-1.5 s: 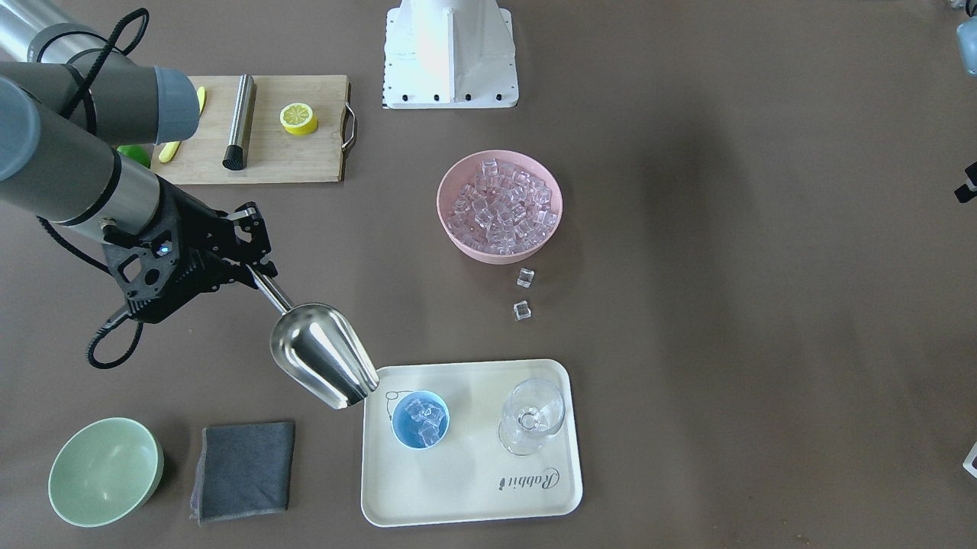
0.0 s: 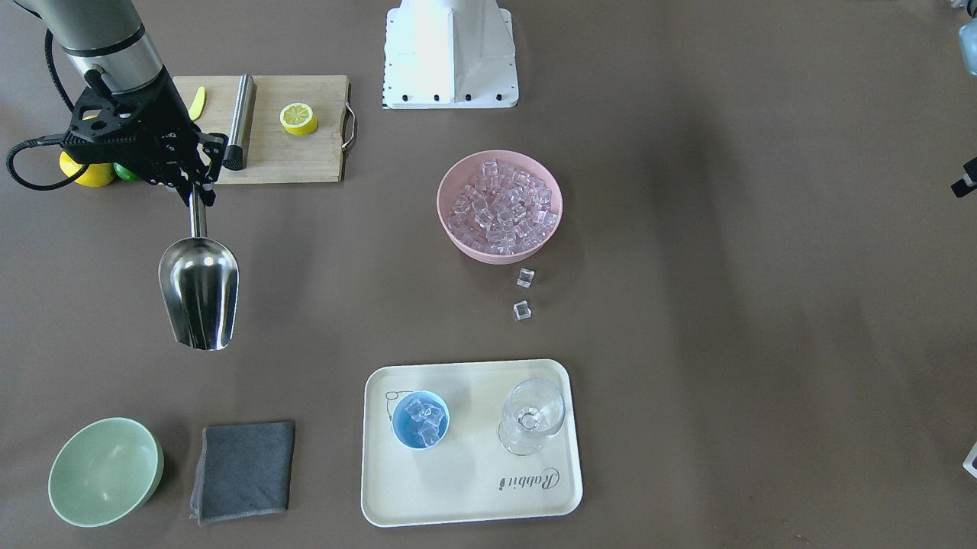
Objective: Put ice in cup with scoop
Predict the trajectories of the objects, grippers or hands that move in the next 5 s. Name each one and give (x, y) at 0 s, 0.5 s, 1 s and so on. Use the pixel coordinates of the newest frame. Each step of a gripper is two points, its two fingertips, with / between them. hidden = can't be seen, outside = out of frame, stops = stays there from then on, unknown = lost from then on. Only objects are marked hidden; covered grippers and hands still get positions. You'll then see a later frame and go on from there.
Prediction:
metal ice scoop: (198, 278) (207, 278) (216, 278) (222, 275) (229, 273) (235, 269) (240, 265) stops
robot's left gripper: outside/(955, 189) outside/(949, 195) outside/(942, 198) outside/(940, 198) outside/(935, 200) outside/(937, 204) outside/(975, 195) outside outside stops
robot's right gripper: (212, 203)/(196, 204) (217, 207)/(203, 207) (230, 213)/(217, 213) (247, 224)/(234, 225) (251, 219)/(238, 219) (254, 213)/(241, 213) (257, 209)/(245, 209) (274, 199)/(234, 201) (276, 194)/(223, 197) (236, 198)/(179, 202) (143, 191)/(84, 197)

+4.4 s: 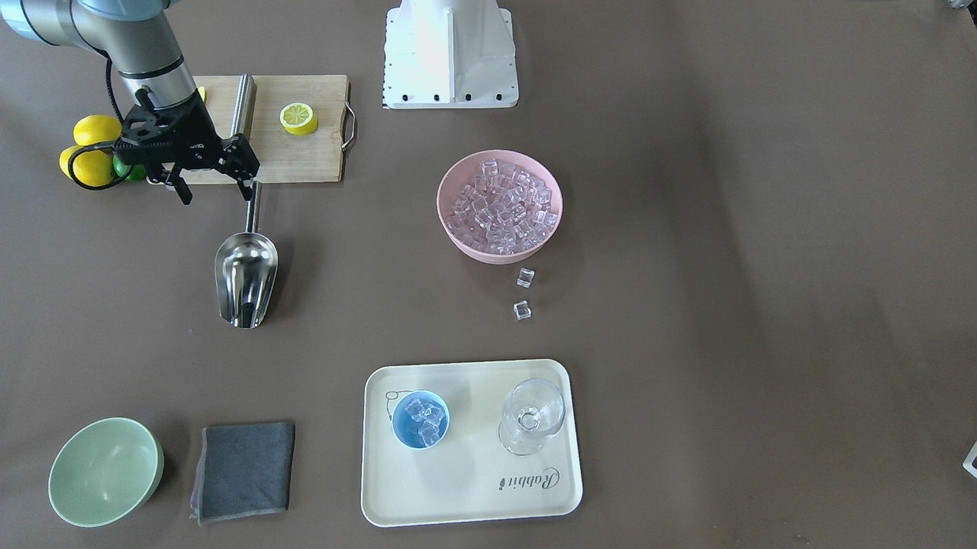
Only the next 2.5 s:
robot's right gripper: (248, 199)/(192, 202) (170, 192)/(112, 198) (15, 188)/outside outside outside outside

